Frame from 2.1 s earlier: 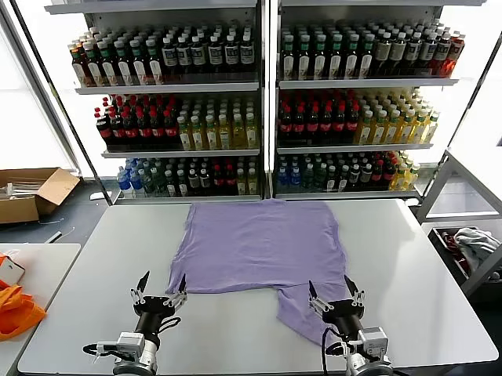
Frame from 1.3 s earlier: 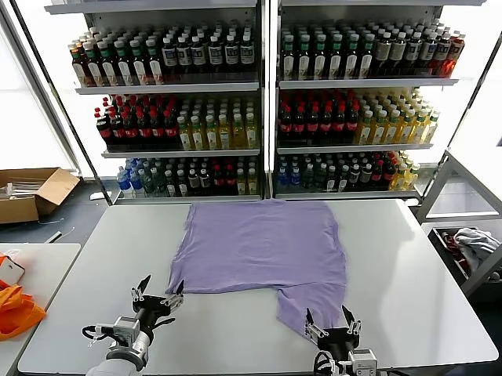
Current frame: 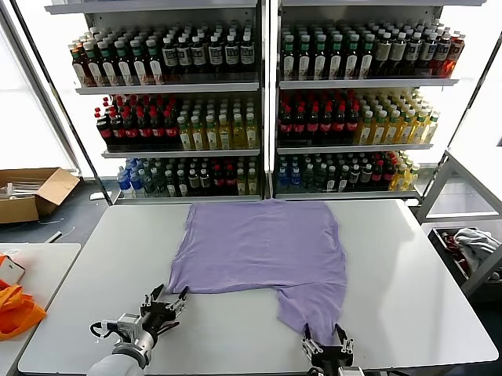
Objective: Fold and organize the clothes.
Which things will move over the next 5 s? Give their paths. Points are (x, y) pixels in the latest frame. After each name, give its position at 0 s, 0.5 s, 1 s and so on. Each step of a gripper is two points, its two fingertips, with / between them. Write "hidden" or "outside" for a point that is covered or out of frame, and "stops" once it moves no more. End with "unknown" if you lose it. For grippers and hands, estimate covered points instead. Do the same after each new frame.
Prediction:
purple T-shirt: (265, 253) (266, 252) (266, 251) (262, 246) (262, 235) stops
robot's left gripper: (167, 285)/(188, 287) (178, 287)/(182, 287) (181, 279)/(183, 279) (182, 266)/(184, 266) (186, 245)/(188, 245) (192, 235)/(193, 236) (186, 231)/(194, 232) (177, 238)/(201, 241) (174, 244)/(202, 248) (170, 242)/(198, 244) (174, 248)/(195, 250)
robot's right gripper: (333, 330)/(309, 330) (323, 327)/(318, 327) (323, 305)/(321, 305) (328, 274)/(325, 274) (332, 244)/(329, 245) (326, 236)/(324, 236) (329, 227)/(314, 227) (350, 237)/(320, 235) (359, 252)/(329, 250) (359, 260)/(329, 259) (349, 268)/(330, 267)

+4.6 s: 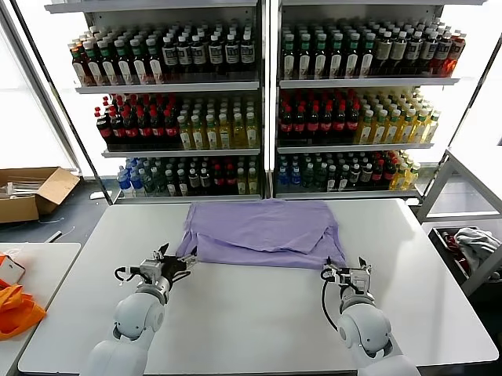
purple T-shirt: (262, 233) (263, 235) (263, 236) (263, 242) (263, 260) (264, 272) (264, 278) (263, 282) stops
robot's left gripper: (170, 243)/(197, 245) (176, 249)/(193, 251) (184, 256)/(187, 256) (182, 262)/(183, 262) (178, 280)/(180, 280) (174, 316)/(176, 317) (170, 321)/(173, 321) (169, 304)/(193, 306) (165, 264)/(200, 271) (168, 234)/(197, 242) (170, 233)/(197, 238)
robot's right gripper: (359, 262)/(329, 261) (347, 269)/(331, 268) (340, 273)/(338, 273) (340, 275)/(337, 275) (347, 295)/(344, 295) (347, 319)/(344, 319) (352, 324)/(341, 325) (371, 309)/(337, 307) (377, 250)/(342, 252) (364, 207)/(333, 212) (336, 202)/(310, 207)

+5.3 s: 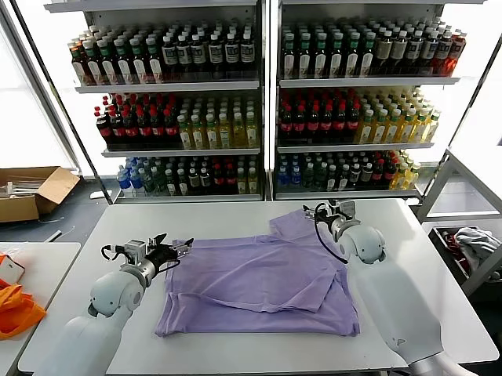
purple T-shirt: (263, 283) (263, 283) (263, 283) (262, 283) (259, 282) (257, 283) (255, 283) (253, 284) (250, 295) (254, 299) (256, 300)
robot's left gripper: (167, 234)/(193, 238) (165, 234)/(191, 237) (167, 238)/(192, 240) (169, 242)/(192, 244) (180, 244)/(188, 245) (184, 238)/(185, 238) (180, 234)/(181, 235) (180, 244)/(181, 245) (179, 265)/(181, 266) (177, 277)/(179, 277) (178, 283)/(180, 284)
robot's right gripper: (327, 203)/(302, 208) (317, 209)/(293, 214) (317, 215)/(293, 219) (315, 222)/(294, 224) (308, 228)/(301, 229) (304, 228)/(302, 229) (306, 220)/(305, 220) (317, 227)/(315, 227) (322, 255)/(320, 255) (327, 274)/(324, 274) (325, 286)/(322, 286)

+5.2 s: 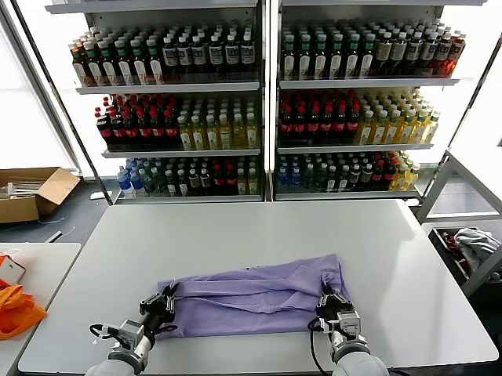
purple T-shirt: (256, 301) (256, 301) (256, 301) (256, 301) (253, 301) (231, 299) (191, 297) (163, 294) (177, 294) (183, 294) (184, 294)
robot's left gripper: (176, 281)/(178, 282) (153, 274)/(174, 278) (144, 281)/(176, 280) (153, 295)/(181, 293) (165, 295)/(174, 295) (138, 281)/(140, 281) (56, 255)/(59, 255) (113, 263)/(115, 263) (165, 267)/(167, 268) (198, 268)/(200, 268) (217, 269)/(226, 271)
robot's right gripper: (326, 286)/(323, 286) (344, 276)/(326, 278) (360, 262)/(326, 264) (362, 261)/(327, 262) (361, 254)/(327, 256) (359, 247)/(325, 248) (357, 247)/(323, 248) (363, 253)/(328, 254) (366, 263)/(330, 264) (369, 271)/(333, 271) (369, 277)/(332, 276)

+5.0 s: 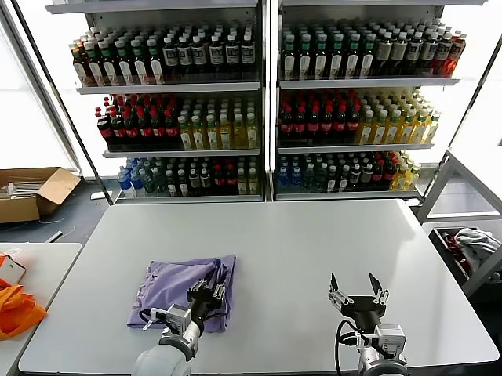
purple T-shirt: (184, 294) (184, 294) (184, 294) (184, 294) (184, 294) (188, 293) (194, 293) (160, 282) (126, 271) (155, 269) (231, 271)
robot's left gripper: (217, 269)/(226, 271) (212, 257)/(238, 257) (132, 263)/(165, 260) (122, 277)/(154, 274) (131, 285)/(161, 281) (142, 289)/(164, 286) (159, 293)/(164, 292) (124, 277)/(126, 276) (66, 252)/(69, 252) (160, 242)/(163, 242) (274, 262)/(276, 263)
robot's right gripper: (369, 277)/(332, 276) (364, 274)/(328, 274) (353, 266)/(318, 267) (354, 265)/(319, 267) (353, 269)/(318, 270) (348, 268)/(314, 270) (349, 264)/(315, 265) (353, 261)/(318, 262) (358, 262)/(323, 263) (368, 273)/(332, 272) (376, 284)/(339, 283)

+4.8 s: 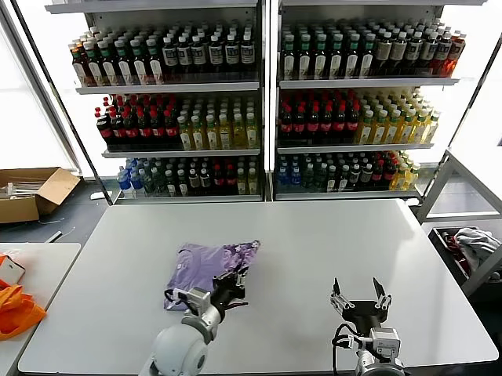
purple T-shirt: (209, 274) (264, 267) (282, 273) (282, 273) (282, 273) (286, 273) (289, 273) stops
robot's left gripper: (243, 261)/(245, 262) (292, 250)/(303, 253) (294, 241)/(321, 249) (255, 228)/(283, 234) (225, 238)/(254, 242) (213, 249)/(243, 251) (195, 247)/(225, 248) (180, 248)/(212, 247) (165, 262)/(198, 259) (154, 271)/(189, 266) (150, 271)/(185, 266)
robot's right gripper: (373, 282)/(336, 281) (371, 286)/(335, 286) (362, 285)/(327, 284) (354, 286)/(322, 281) (332, 293)/(316, 287) (327, 289)/(325, 288) (346, 273)/(333, 272) (340, 246)/(310, 251) (301, 232)/(275, 245) (286, 240)/(262, 255) (284, 237)/(260, 252)

